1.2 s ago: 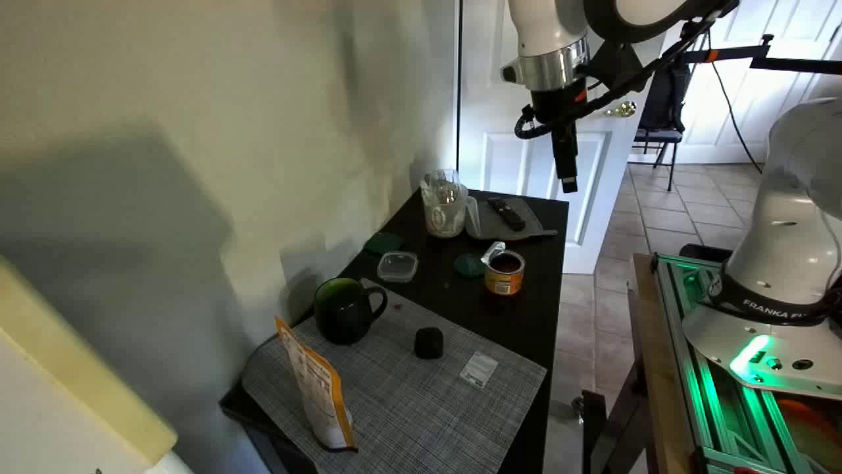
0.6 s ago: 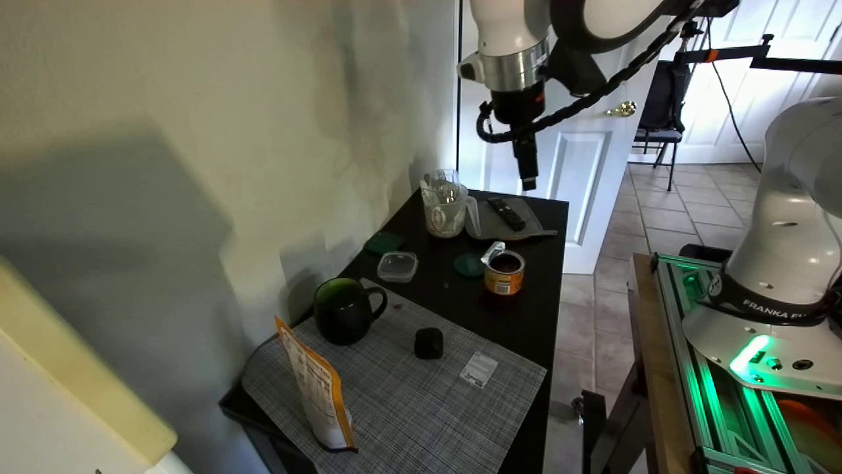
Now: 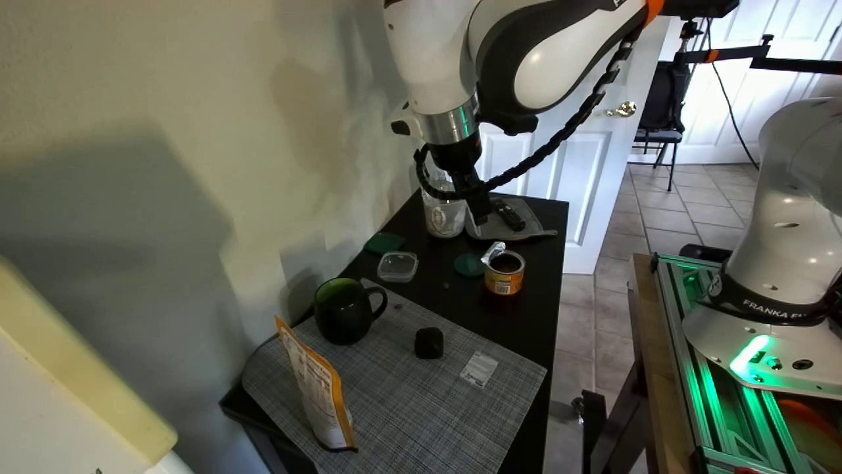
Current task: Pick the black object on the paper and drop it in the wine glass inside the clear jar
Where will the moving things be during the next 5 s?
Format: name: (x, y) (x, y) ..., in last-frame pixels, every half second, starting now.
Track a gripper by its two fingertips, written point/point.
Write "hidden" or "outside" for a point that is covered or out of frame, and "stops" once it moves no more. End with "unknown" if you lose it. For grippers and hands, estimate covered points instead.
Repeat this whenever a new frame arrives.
small black block: (429, 342) (429, 342) (429, 342) (429, 342) (429, 342) (429, 342) (427, 346) (424, 347) (413, 302) (414, 247) (430, 176)
gripper: (460, 189)/(480, 220) (460, 189)/(480, 220) (476, 264)/(494, 299) (476, 290)/(490, 326) (458, 307)/(466, 344) (439, 323)/(443, 360) (430, 332)/(433, 363) (424, 342)/(426, 361) (410, 286)/(408, 304) (418, 248)/(414, 263) (421, 178)/(411, 188)

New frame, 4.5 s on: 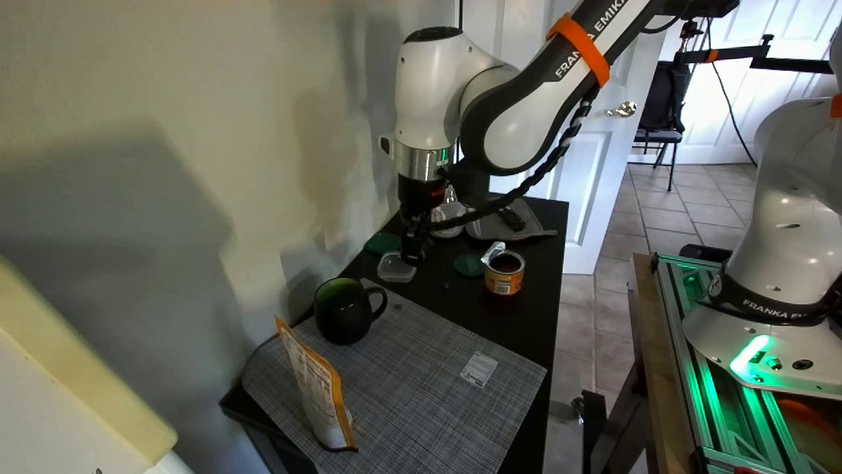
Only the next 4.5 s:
small black block: (413, 252) (429, 181) (445, 111) (450, 95) (453, 88) (445, 93) (441, 93) (440, 117) (446, 193) (446, 196)
gripper: (418, 248)/(414, 263) (419, 185)/(410, 196) (450, 104)/(435, 110) (456, 100)/(441, 105) (462, 87)/(447, 90) (451, 94)/(435, 95) (448, 95)/(432, 96) (448, 98)/(429, 99) (456, 90)/(424, 91) (453, 88)/(421, 90)

